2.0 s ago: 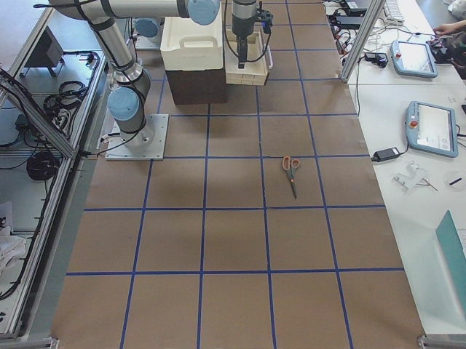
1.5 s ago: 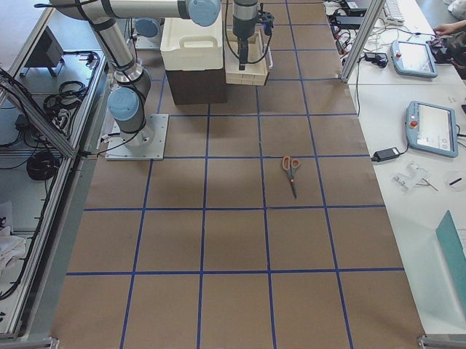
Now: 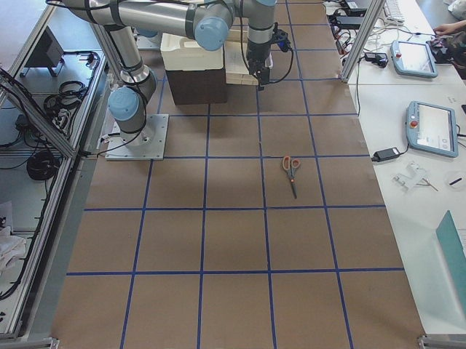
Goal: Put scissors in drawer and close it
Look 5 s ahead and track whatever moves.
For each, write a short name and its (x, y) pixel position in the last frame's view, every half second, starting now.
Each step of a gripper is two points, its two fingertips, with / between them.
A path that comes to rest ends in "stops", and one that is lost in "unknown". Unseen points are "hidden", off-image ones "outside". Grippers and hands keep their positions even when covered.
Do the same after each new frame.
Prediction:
orange-handled scissors: (292, 174) (292, 174) (292, 174) (292, 174) (292, 174) (292, 174) (292, 174) (292, 174) (294, 173) (295, 172) (289, 145)
robot's right gripper: (252, 75)/(261, 90) (262, 104)/(278, 117) (270, 137)/(291, 145) (273, 156)/(294, 158) (280, 168)/(300, 166) (283, 174)/(302, 171) (283, 175)/(302, 172) (283, 175)/(301, 173) (288, 176)/(295, 175) (289, 173)/(297, 172) (288, 148)/(296, 147)

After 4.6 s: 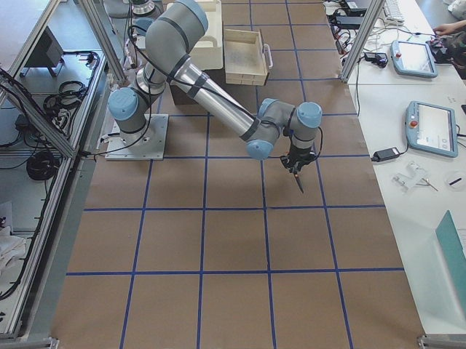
orange-handled scissors: (296, 172) (287, 134) (278, 97) (268, 67) (255, 57) (246, 52) (243, 56) stops
robot's left gripper: outside outside outside outside outside outside outside outside outside (256, 3)/(256, 13) (264, 24)/(266, 34)
robot's right gripper: (290, 171)/(298, 169) (286, 134)/(293, 133) (276, 93)/(283, 92) (262, 63)/(269, 62) (248, 50)/(254, 50) (241, 51)/(248, 51) (237, 51)/(244, 51) (237, 42)/(255, 43) (256, 41)/(272, 47) (262, 50)/(269, 63) (258, 50)/(262, 65)

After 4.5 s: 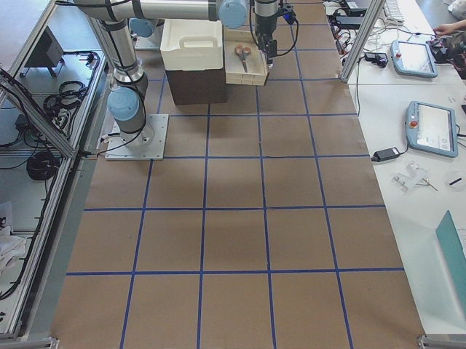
wooden drawer with white handle: (246, 57) (246, 57) (246, 57) (246, 57) (246, 57) (246, 57) (246, 57) (245, 57) (243, 56) (241, 56) (233, 56)
robot's left gripper: (256, 4)/(257, 14) (264, 24)/(267, 34) (275, 38)/(279, 48) (279, 48)/(282, 59) (278, 55)/(281, 66) (277, 58)/(280, 70) (274, 60)/(277, 72) (271, 62)/(273, 74) (268, 61)/(271, 73) (266, 57)/(268, 69) (260, 51)/(262, 64)
robot's right gripper: (261, 50)/(269, 63) (258, 50)/(262, 65) (256, 52)/(259, 66) (255, 51)/(258, 65) stops

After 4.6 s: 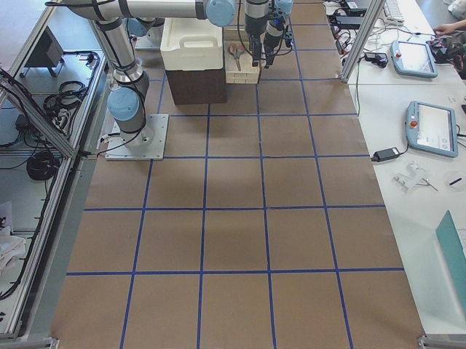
wooden drawer with white handle: (240, 56) (231, 56) (221, 55) (213, 55) (209, 55) stops
robot's left gripper: (264, 55)/(266, 68) (258, 51)/(260, 63) (248, 50)/(249, 62) (238, 47)/(238, 60) (234, 44)/(233, 57) (238, 41)/(238, 54) (247, 21)/(248, 33) (245, 1)/(246, 12) outside outside outside

